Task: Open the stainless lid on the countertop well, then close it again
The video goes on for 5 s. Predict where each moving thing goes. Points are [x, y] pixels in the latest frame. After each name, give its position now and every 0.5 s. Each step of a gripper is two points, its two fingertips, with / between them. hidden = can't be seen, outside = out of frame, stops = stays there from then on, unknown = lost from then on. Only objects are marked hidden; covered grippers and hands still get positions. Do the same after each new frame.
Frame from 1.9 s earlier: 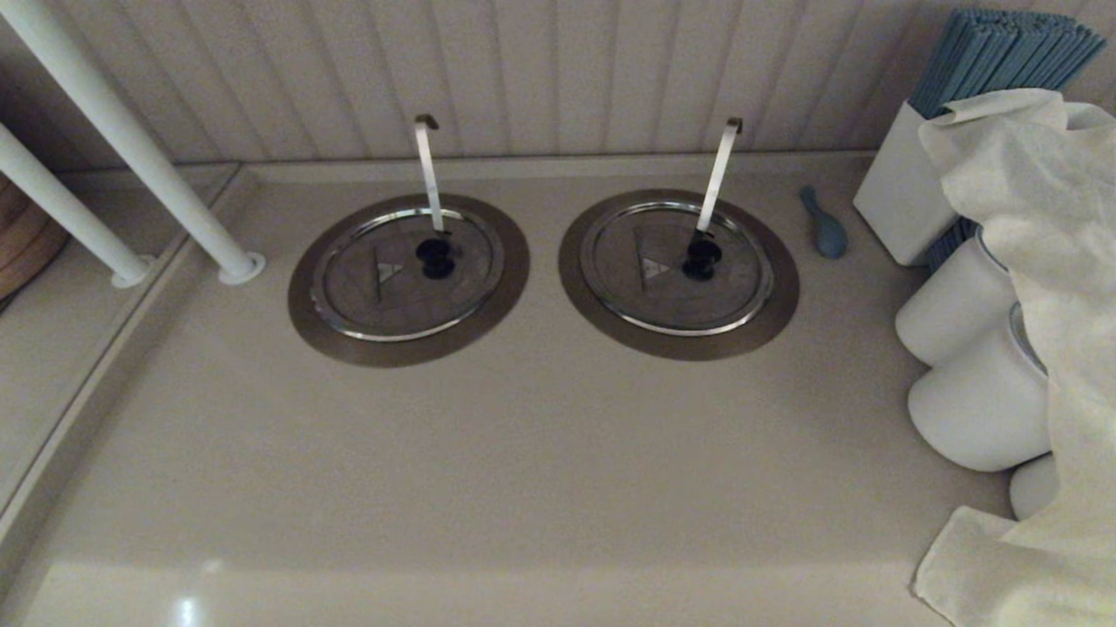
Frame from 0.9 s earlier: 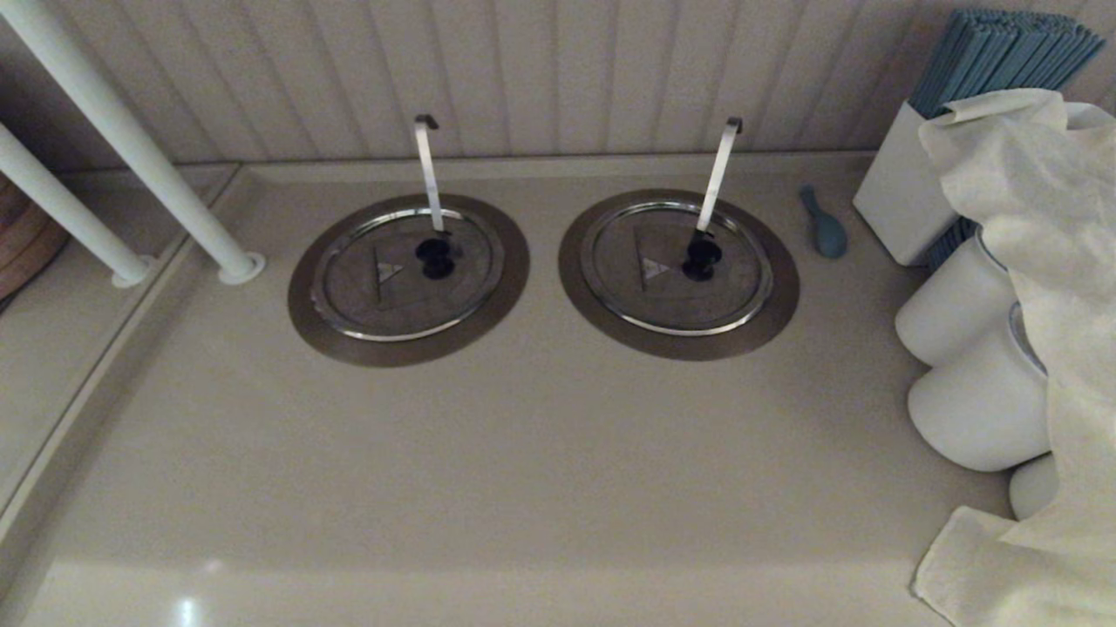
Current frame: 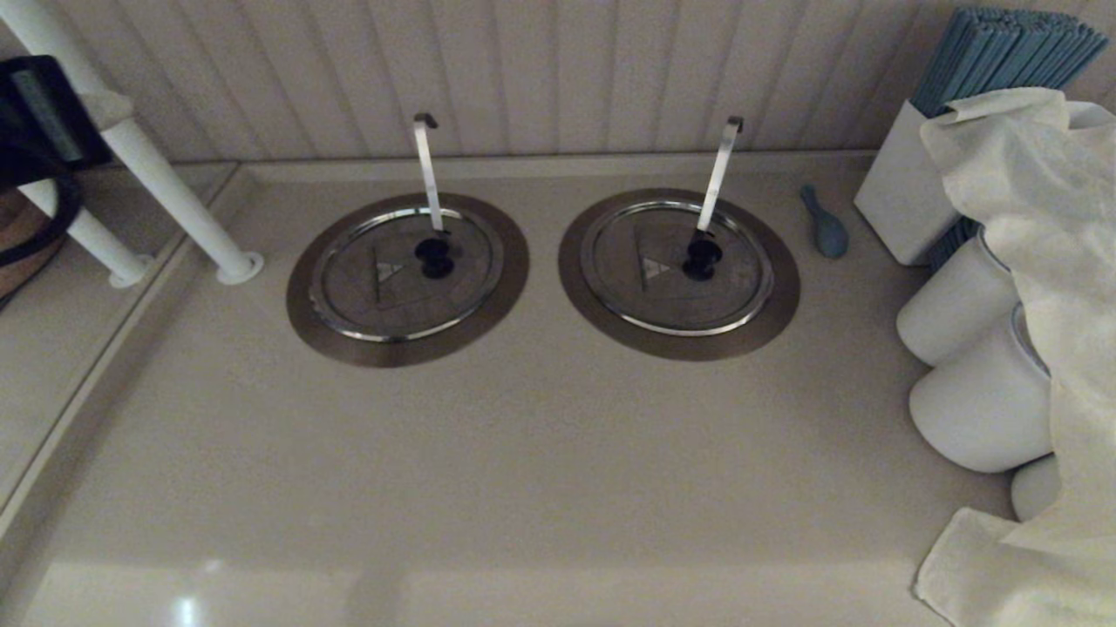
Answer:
robot's left gripper: [118, 113]/[123, 112] [330, 192]/[333, 192] [383, 239]/[385, 238] [381, 255]/[425, 249] [388, 263]/[451, 256] [393, 268]/[461, 259] [393, 270]/[461, 260] [388, 270]/[455, 259] [383, 268]/[451, 256] [368, 257]/[441, 247] [357, 248]/[433, 236]

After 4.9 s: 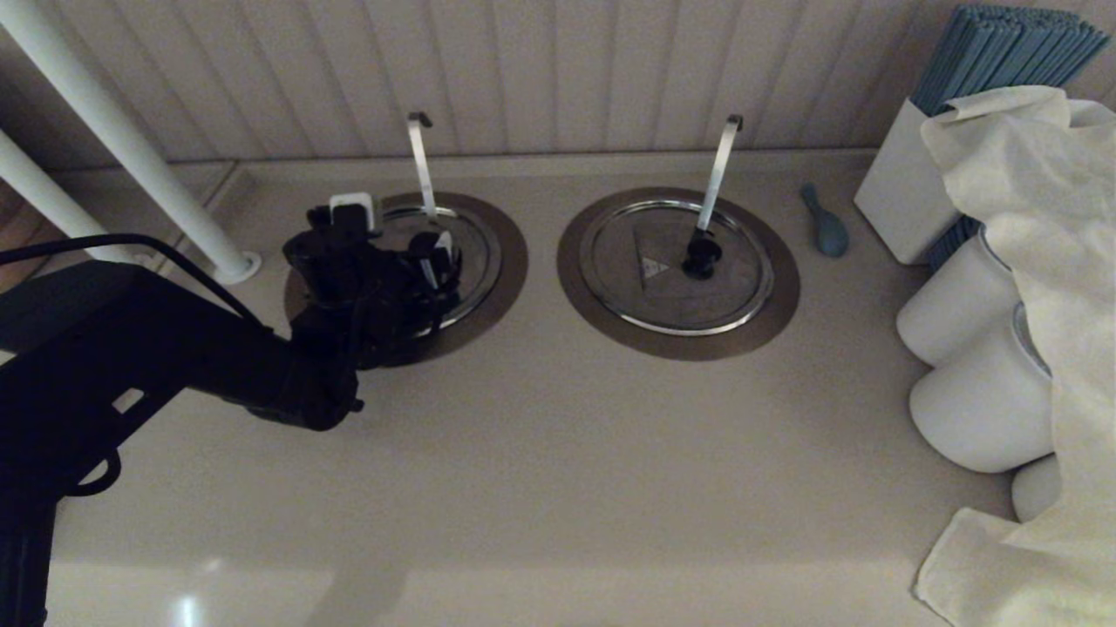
hinged stainless lid with black knob: [415, 263] [410, 258] [402, 255] [394, 252] [385, 248] [369, 244] [356, 244] [344, 246] [330, 257] [315, 268] [315, 272]
robot's left gripper: [358, 249]/[433, 238] [350, 241]/[428, 228] [336, 230]/[417, 217] [316, 220]/[398, 205] [296, 217]/[380, 203] [272, 212]/[357, 197] [247, 212]/[334, 197] [226, 208]/[314, 193] [149, 197]/[237, 175] [129, 178]/[219, 153] [158, 177]/[247, 149]

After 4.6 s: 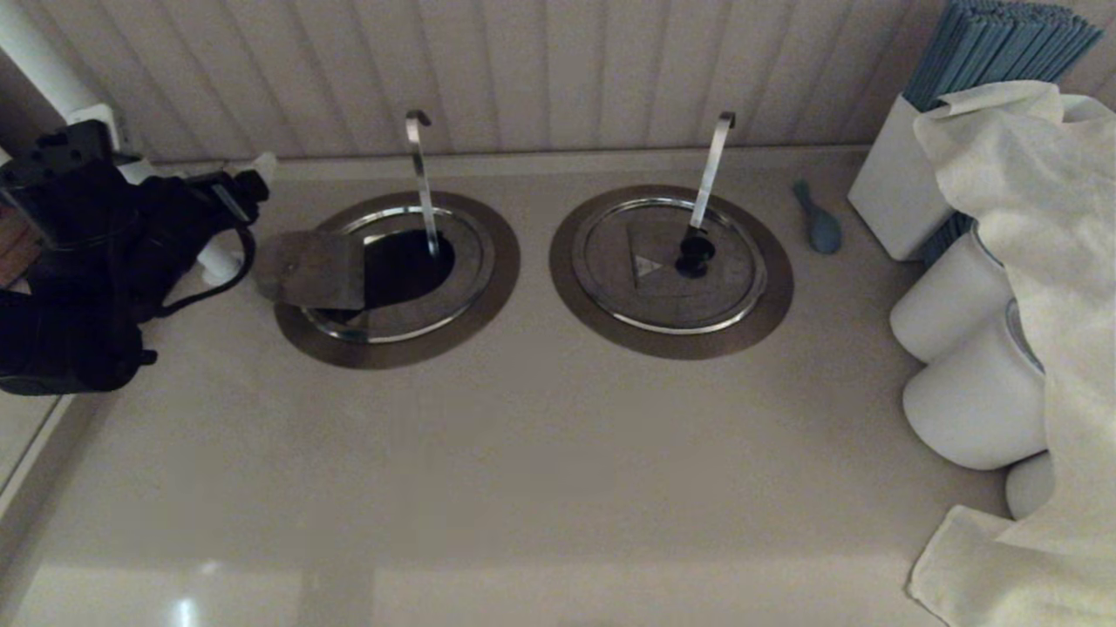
robot's left gripper: [127, 178]/[217, 152] [187, 175]/[276, 150] [294, 182]/[383, 173] [322, 181]/[407, 174] [366, 184]/[442, 179] [381, 182]/[453, 175] [388, 189]/[457, 179] [386, 189]/[454, 177] [403, 184]/[437, 178] [415, 182]/[423, 180] [409, 173]/[417, 171]

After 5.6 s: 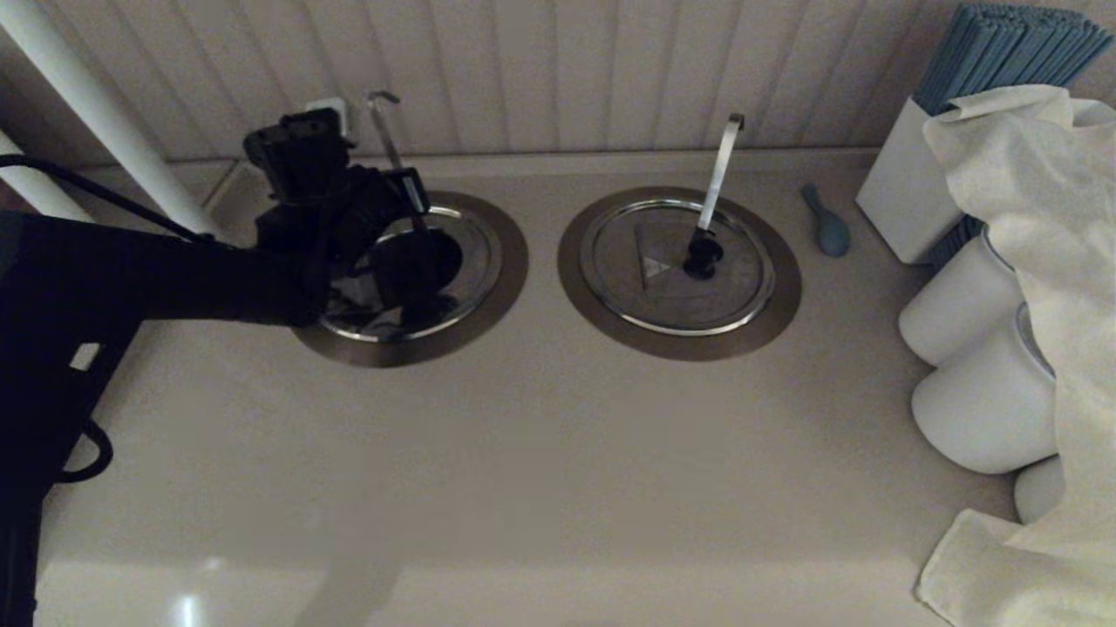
steel ladle with hooked handle: [405, 188] [384, 154] [384, 160] [373, 173] [400, 186] [426, 195] [400, 192] [398, 189] [396, 185] [384, 186] [367, 188]
robot's left gripper: [395, 167]/[404, 166] [368, 116]/[370, 116] [369, 128]/[372, 127] [356, 137]/[358, 137] [394, 160]/[396, 160] [422, 168]/[424, 168] [365, 159]/[368, 160] [360, 156]/[362, 156] [385, 157]/[387, 157] [382, 160]/[384, 160] [357, 160]/[359, 160]

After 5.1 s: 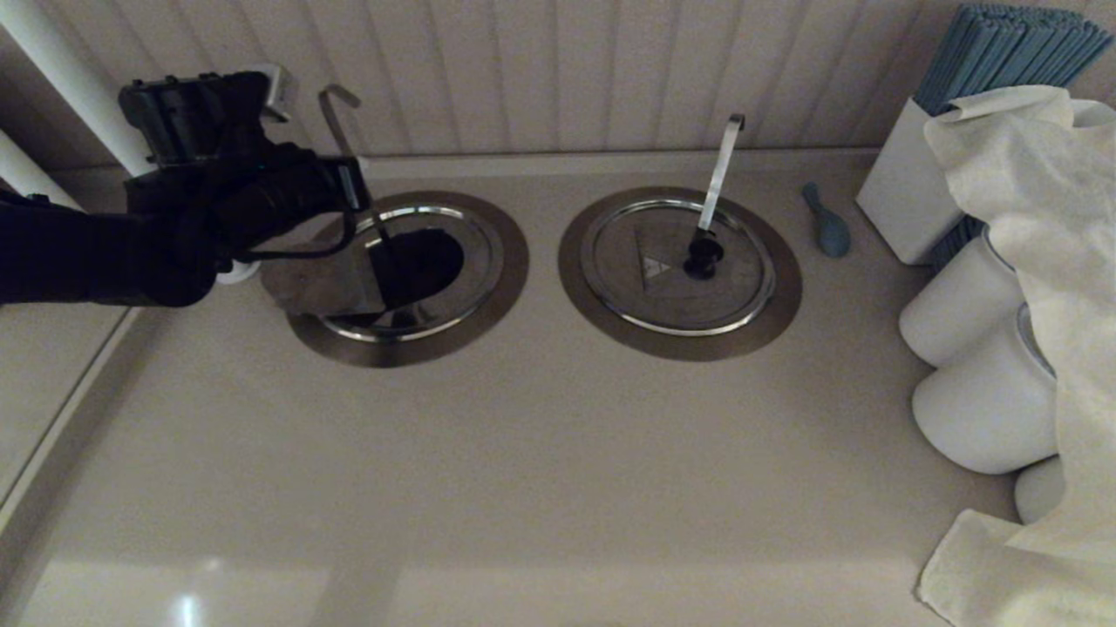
steel ladle with hooked handle: [363, 188] [363, 186] [379, 191] [396, 194] [412, 195] [416, 193] [415, 190] [415, 188] [413, 186] [425, 183] [428, 181]
robot's left gripper: [353, 160]/[356, 160] [352, 158]/[354, 158] [373, 174]/[376, 174] [382, 176]/[384, 176] [406, 181]/[408, 181] [412, 185]/[415, 185] [413, 194]/[415, 194] [413, 200]/[416, 200] [412, 200]/[415, 200] [398, 204]/[431, 202] [375, 189]/[435, 183]

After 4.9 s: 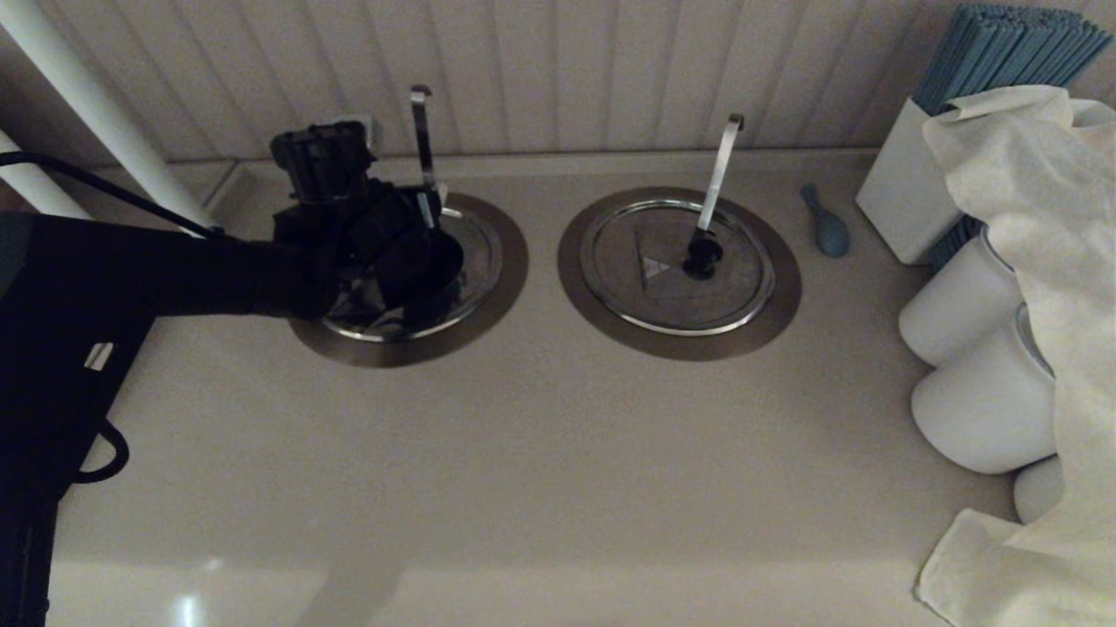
steel ladle with hooked handle: [429, 181] [423, 181] [418, 183] [426, 195] [434, 202] stops
robot's left gripper: [380, 192]/[437, 187] [357, 182]/[426, 175] [347, 183]/[420, 174] [349, 179]/[426, 172] [335, 156]/[417, 152] [268, 120]/[360, 113] [164, 164]/[263, 151] [132, 259]/[217, 181] [129, 313]/[199, 225] [177, 330]/[241, 258] [222, 352]/[282, 289]

